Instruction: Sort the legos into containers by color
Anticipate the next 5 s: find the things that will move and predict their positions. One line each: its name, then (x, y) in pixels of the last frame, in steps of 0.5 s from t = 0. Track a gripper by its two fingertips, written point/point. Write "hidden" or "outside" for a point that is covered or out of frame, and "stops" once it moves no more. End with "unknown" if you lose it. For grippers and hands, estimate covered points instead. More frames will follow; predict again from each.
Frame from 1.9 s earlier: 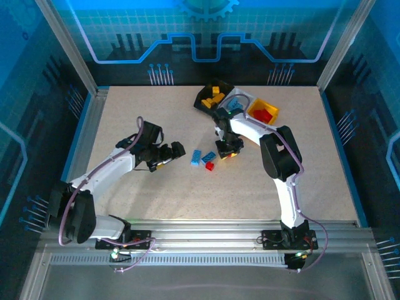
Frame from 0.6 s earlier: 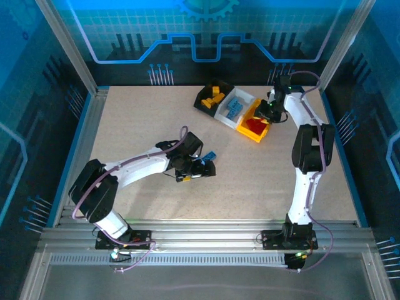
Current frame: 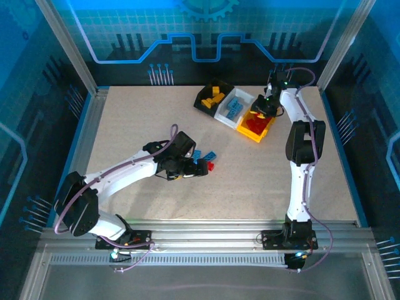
small red lego brick: (209, 166) (209, 166) (209, 166) (209, 166) (209, 166) (209, 166) (227, 151) (252, 130) (259, 121) stops
robot's left gripper: (182, 176)/(203, 173) (179, 176)/(201, 173) (178, 175)/(200, 171) (163, 165)/(182, 155) (159, 168)/(176, 157) (157, 170)/(174, 159) (157, 170)/(174, 158) (162, 169)/(179, 158) (169, 169)/(188, 161) (170, 170)/(189, 163) (182, 155)/(202, 153)
robot's right gripper: (252, 112)/(257, 115) (250, 110)/(257, 114) (246, 115)/(255, 120) (206, 154)/(217, 151) (203, 172)/(214, 164) (207, 172)/(216, 165) (212, 166)/(218, 162) (249, 127)/(256, 128) (253, 119)/(262, 121) (251, 118)/(262, 121) (251, 130)/(262, 134)

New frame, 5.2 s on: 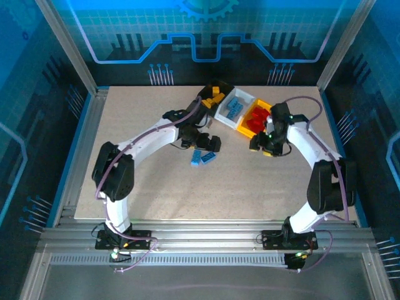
blue lego brick: (209, 157) (209, 157) (209, 157) (209, 157) (209, 157) (207, 160) (206, 163) (210, 153) (217, 135) (224, 116) (233, 109)
blue lego brick: (196, 157) (196, 157) (196, 157) (196, 158) (196, 158) (194, 161) (192, 164) stops
robot's left gripper: (196, 146)/(216, 149) (208, 146)/(224, 156) (205, 149)/(218, 159) (204, 153)/(216, 163) (204, 153)/(215, 163) (204, 156)/(213, 164) (203, 161)/(208, 165) (202, 161)/(208, 162) (208, 147)/(212, 145) (223, 118)/(225, 113) (232, 105)/(234, 100)
robot's right gripper: (252, 149)/(263, 153) (253, 171)/(264, 176) (252, 176)/(263, 181) (250, 177)/(260, 182) (249, 177)/(259, 182) (247, 178)/(258, 183) (246, 178)/(257, 183) (244, 179)/(255, 184) (239, 181)/(251, 185) (238, 184)/(249, 189) (247, 184)/(258, 187)

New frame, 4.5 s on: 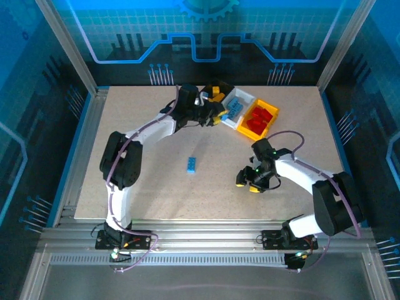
blue lego brick: (224, 116) (233, 109) (239, 104) stops
robot's left gripper: (223, 117)/(226, 112) (232, 105)/(234, 100) (240, 104)/(241, 98) (238, 107)/(241, 96) (238, 107)/(241, 96) (234, 110)/(238, 99) (208, 102)/(220, 96) (162, 133)/(178, 130) (142, 165)/(161, 159) (139, 168)/(158, 161) (139, 168)/(157, 161)
robot's right gripper: (238, 184)/(250, 189) (248, 184)/(259, 187) (250, 188)/(261, 191) (251, 190)/(263, 194) (251, 190)/(263, 194) (248, 190)/(260, 194) (233, 178)/(245, 181) (208, 173)/(221, 173) (191, 170)/(204, 168) (184, 170)/(197, 167) (189, 168)/(201, 165)

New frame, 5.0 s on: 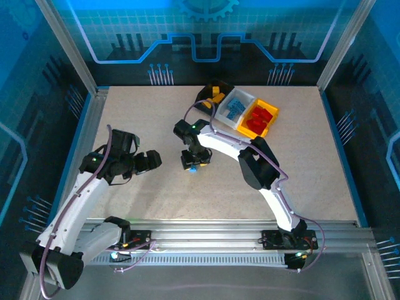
blue lego brick: (192, 165) (194, 163) (196, 161) (217, 113) (232, 103) (233, 102) stops
robot's left gripper: (139, 168)/(157, 161) (141, 172)/(159, 165) (142, 173)/(160, 165) (144, 173)/(162, 164) (142, 177)/(161, 166) (142, 183)/(160, 170) (145, 179)/(163, 167) (150, 169)/(167, 156) (158, 154)/(173, 140) (147, 145)/(165, 133) (129, 140)/(151, 134)
robot's right gripper: (189, 168)/(201, 165) (189, 166)/(200, 163) (194, 163)/(200, 162) (212, 116)/(218, 117) (227, 103)/(232, 105) (232, 98)/(237, 102) (233, 97)/(241, 105) (232, 104)/(242, 111) (249, 124)/(264, 129) (256, 130)/(275, 128) (261, 127)/(280, 127)

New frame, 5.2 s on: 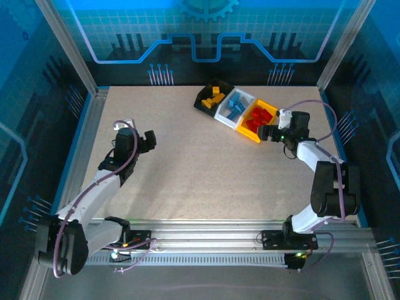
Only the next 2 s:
robot's right gripper: (261, 129)/(280, 129) (259, 140)/(278, 138) (255, 143)/(275, 139) stops

